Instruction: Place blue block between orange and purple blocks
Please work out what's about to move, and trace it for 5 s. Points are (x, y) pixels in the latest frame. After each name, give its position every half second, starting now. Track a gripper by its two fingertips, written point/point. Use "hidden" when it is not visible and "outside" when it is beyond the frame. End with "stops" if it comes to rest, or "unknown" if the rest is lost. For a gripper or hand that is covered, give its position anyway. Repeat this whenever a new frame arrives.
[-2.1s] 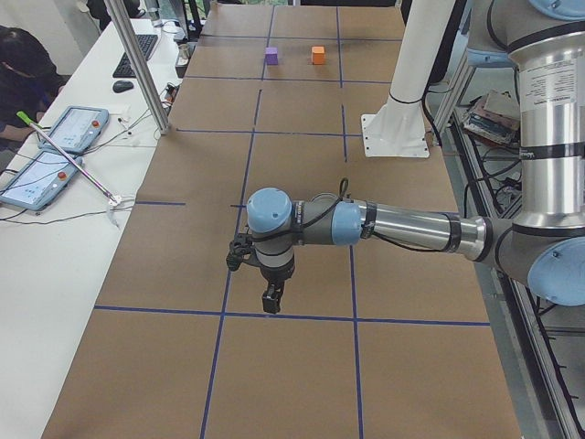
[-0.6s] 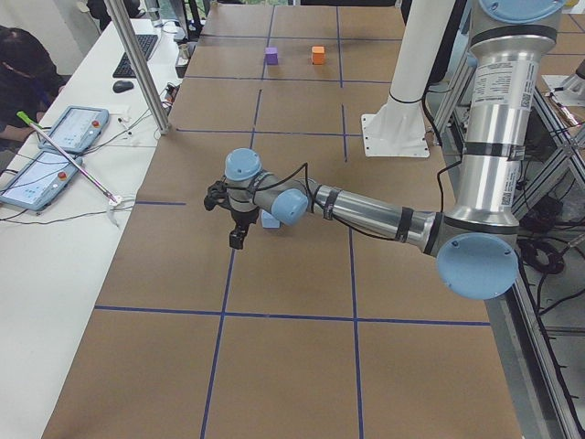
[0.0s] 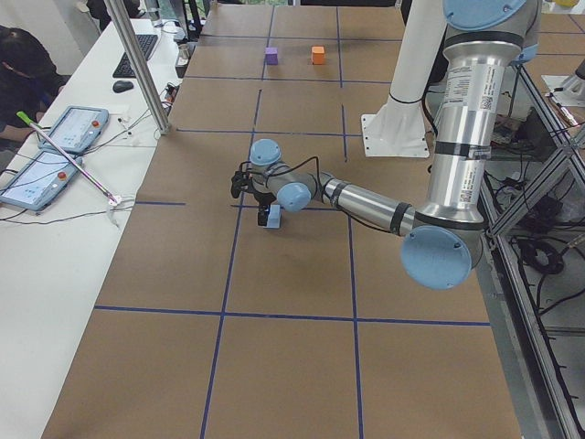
light blue block: (271, 217) (272, 217) (273, 217) (273, 217) (278, 191) (284, 164) (290, 141) (293, 129) hidden hidden hidden
left gripper: (261, 225)/(265, 216) (264, 226)/(267, 218) (266, 227)/(269, 219) (268, 228)/(271, 221) (273, 199)/(275, 193) (278, 168)/(280, 162) (287, 146)/(288, 141) (283, 143)/(284, 139) (267, 159)/(270, 158) (251, 174)/(255, 177) (245, 215)/(250, 216)

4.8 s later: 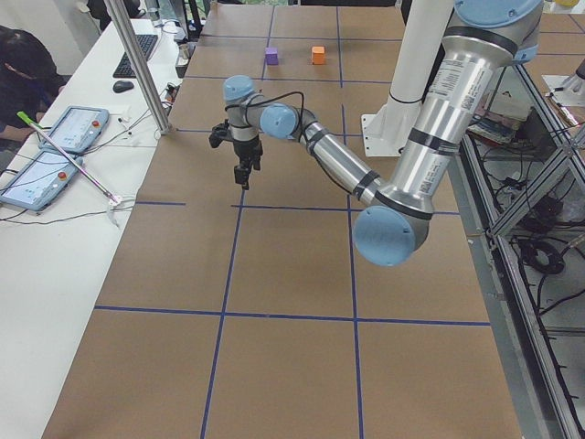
light blue block: hidden (293, 129) (293, 129) (293, 129) (293, 129) (292, 128) (290, 125) (288, 122) (282, 108) (285, 81) (289, 57)
left gripper: (241, 184)/(246, 188) (252, 267)/(257, 260) (259, 303)/(264, 291) (263, 306)/(268, 294) (268, 309)/(273, 297) stops
right gripper: outside (282, 39)/(282, 36) (284, 55)/(284, 52) (287, 83)/(288, 79) (291, 111)/(291, 106) (292, 125)/(292, 120) (290, 124)/(290, 120) (288, 124)/(288, 119) (282, 111)/(282, 107) (285, 85)/(285, 81) (289, 60)/(289, 57)

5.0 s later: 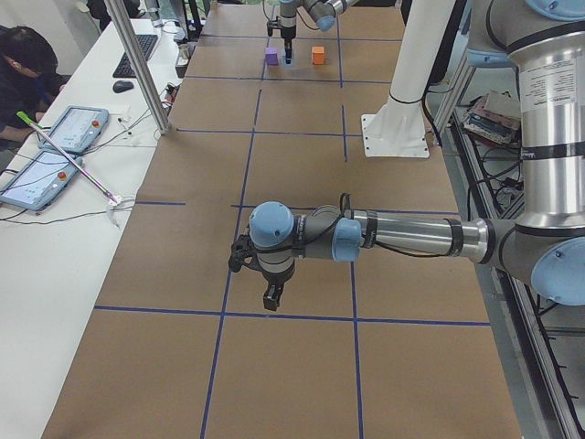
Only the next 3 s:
left gripper: (270, 309)/(274, 297) (269, 309)/(274, 297) (269, 309)/(274, 297) (269, 309)/(274, 297) (271, 313)/(277, 301) (276, 319)/(281, 307) (279, 323)/(283, 311)
right gripper: (288, 60)/(288, 57) (294, 59)/(294, 55) (299, 55)/(299, 52) (294, 32)/(294, 28) outside outside outside

